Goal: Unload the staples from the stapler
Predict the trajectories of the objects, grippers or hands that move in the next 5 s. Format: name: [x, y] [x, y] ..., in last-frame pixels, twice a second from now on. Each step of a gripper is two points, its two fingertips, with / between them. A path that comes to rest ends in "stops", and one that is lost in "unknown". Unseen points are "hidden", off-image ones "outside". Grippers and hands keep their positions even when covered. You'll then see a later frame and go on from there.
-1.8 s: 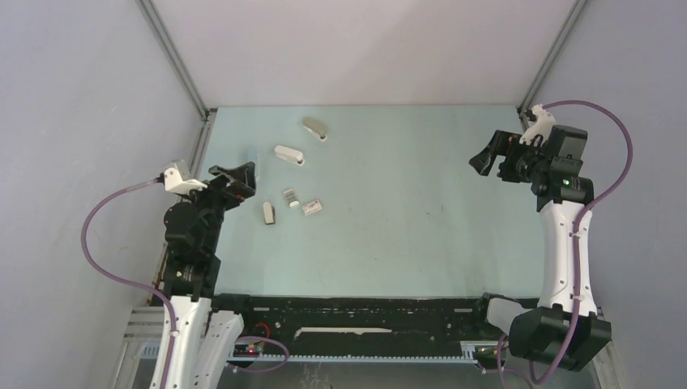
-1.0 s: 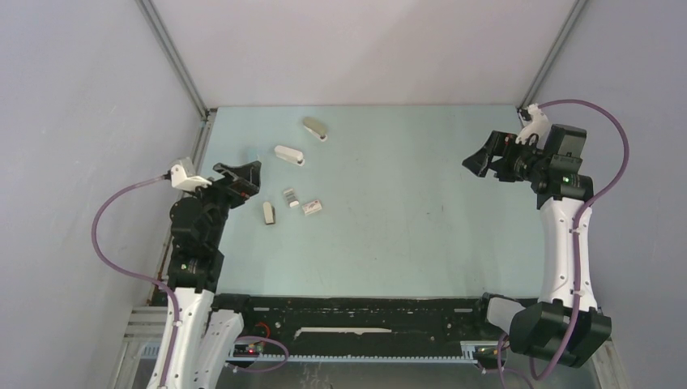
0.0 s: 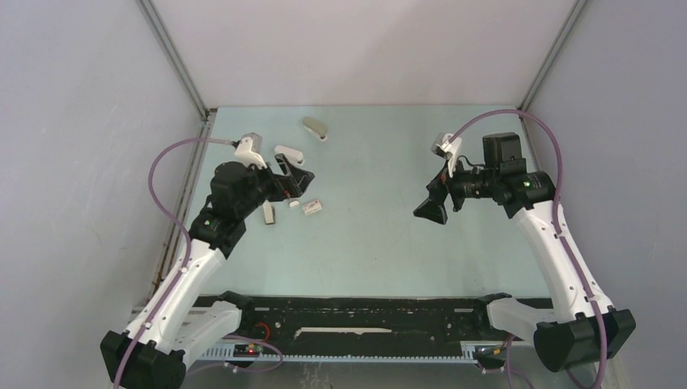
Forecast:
robot's left gripper: [287, 177]/[312, 174] [277, 178]/[303, 173] [268, 176]/[295, 169] [260, 175]/[287, 165] [257, 180]/[283, 168] [254, 186]/[279, 172] [252, 192]/[275, 177] [250, 195]/[271, 177] [249, 199]/[268, 178] [253, 202]/[270, 181] [255, 203]/[271, 182]
robot's right gripper: [415, 211]/[427, 188] [420, 209]/[433, 188] [423, 205]/[437, 188] [427, 200]/[442, 186] [431, 196]/[447, 184] [433, 195]/[449, 184] [434, 195]/[450, 186] [434, 195]/[451, 187] [433, 194]/[450, 188] [430, 192]/[446, 189] [428, 193]/[443, 189]

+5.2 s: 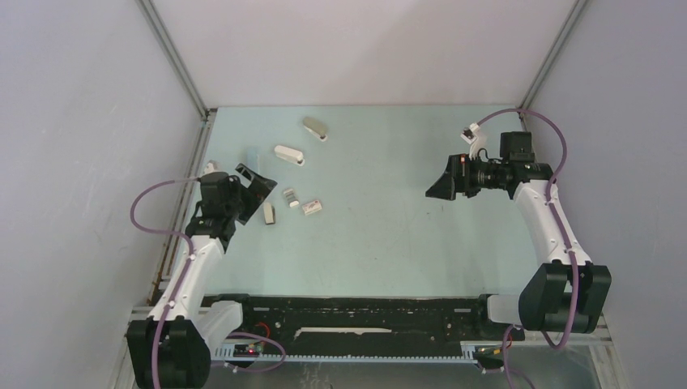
robot's left gripper: [257, 204]/[274, 183] [255, 212]/[276, 193] [244, 212]/[269, 196] [245, 208]/[267, 189] [248, 207]/[268, 187] [250, 211]/[269, 191] [252, 209]/[270, 189] [254, 208]/[272, 188] [256, 202]/[274, 184] [252, 205]/[273, 197] [259, 204]/[276, 201]

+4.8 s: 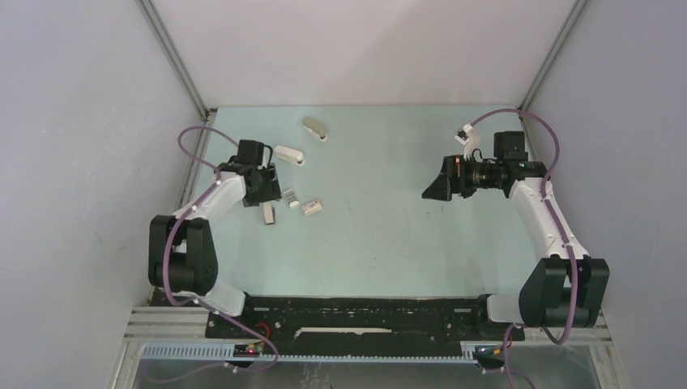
small beige and black stapler: [268, 213] [268, 213] [268, 213] [268, 212] [269, 213] [275, 215] [291, 215] [321, 219] [346, 219] [359, 216] [371, 214]
robot's left gripper: [259, 203]/[277, 199] [260, 207]/[275, 205] [265, 208]/[273, 206] [265, 205]/[271, 204] [263, 207]/[270, 206] [271, 202]/[278, 202] [287, 200]/[293, 201] [320, 201]/[326, 203] [357, 204]/[362, 208] [371, 202]/[376, 206] [375, 202]/[379, 207]

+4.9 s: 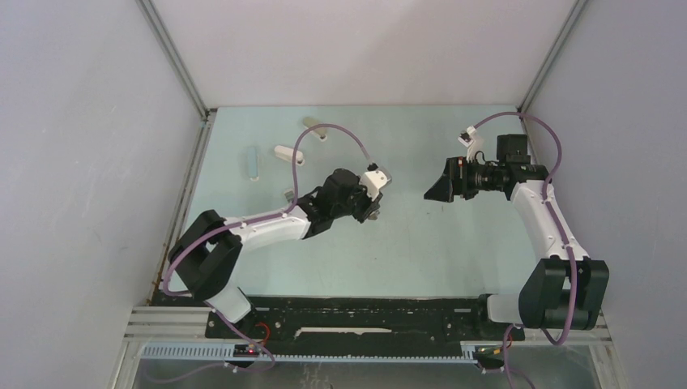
robot's left gripper: [375, 201]/[379, 206] [370, 213]/[374, 218] [370, 214]/[374, 220] [367, 217]/[371, 223] [364, 214]/[370, 222] [360, 209]/[368, 220] [336, 187]/[358, 203] [292, 192]/[321, 201] [279, 208]/[309, 214] [276, 210]/[306, 214] [274, 214]/[302, 216]
robot's right gripper: [426, 195]/[441, 191] [426, 195]/[441, 191] [426, 195]/[441, 191] [426, 195]/[441, 191] [426, 195]/[441, 191] [426, 196]/[441, 192] [418, 211]/[429, 199] [392, 242]/[380, 216] [379, 230]/[367, 205] [375, 226]/[363, 203] [373, 223]/[364, 205]

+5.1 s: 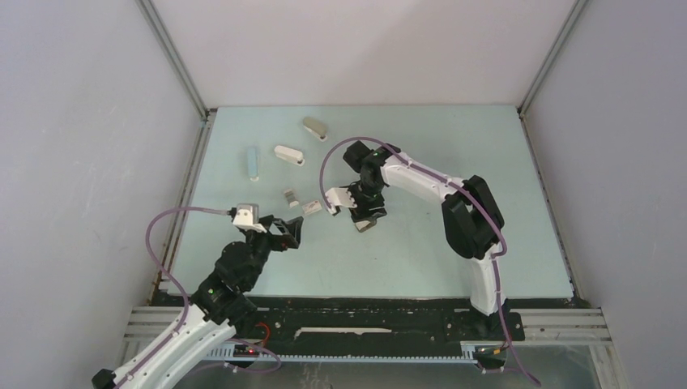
small beige and black stapler: [366, 222] [366, 222] [365, 212] [375, 215] [376, 214] [422, 209] [470, 203] [494, 192] [478, 181] stops
robot's left gripper: [274, 215]/[300, 216] [272, 220]/[298, 219] [300, 219]/[322, 228] [339, 213]/[356, 234] [355, 216]/[366, 235] [345, 199]/[349, 202] [322, 192]/[325, 194] [315, 195]/[318, 196] [312, 194]/[316, 195] [306, 192]/[318, 196] [296, 193]/[323, 199]
robot's right gripper: [371, 221]/[363, 205] [370, 223]/[367, 219] [377, 211]/[376, 206] [388, 215]/[387, 210] [387, 214]/[387, 210] [406, 201]/[408, 196] [500, 208]/[504, 205] [499, 193]/[503, 190] [479, 180]/[483, 177] [474, 184]/[483, 181] [474, 173]/[493, 165]

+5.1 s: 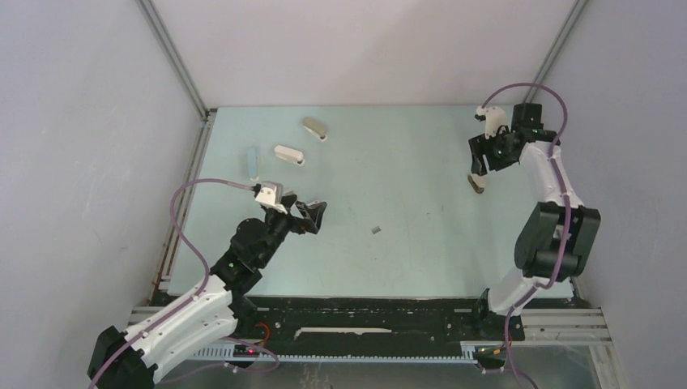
robot's left gripper: [297, 195]/[324, 201] [301, 202]/[326, 205] [301, 203]/[321, 200] [291, 218]/[305, 203] [284, 226]/[301, 205] [282, 221]/[301, 199] [283, 220]/[302, 198] [284, 203]/[308, 188] [250, 178]/[271, 166] [236, 162]/[257, 157] [243, 165]/[260, 161]
robot's right gripper: [473, 171]/[492, 163] [444, 188]/[456, 174] [428, 198]/[435, 184] stops

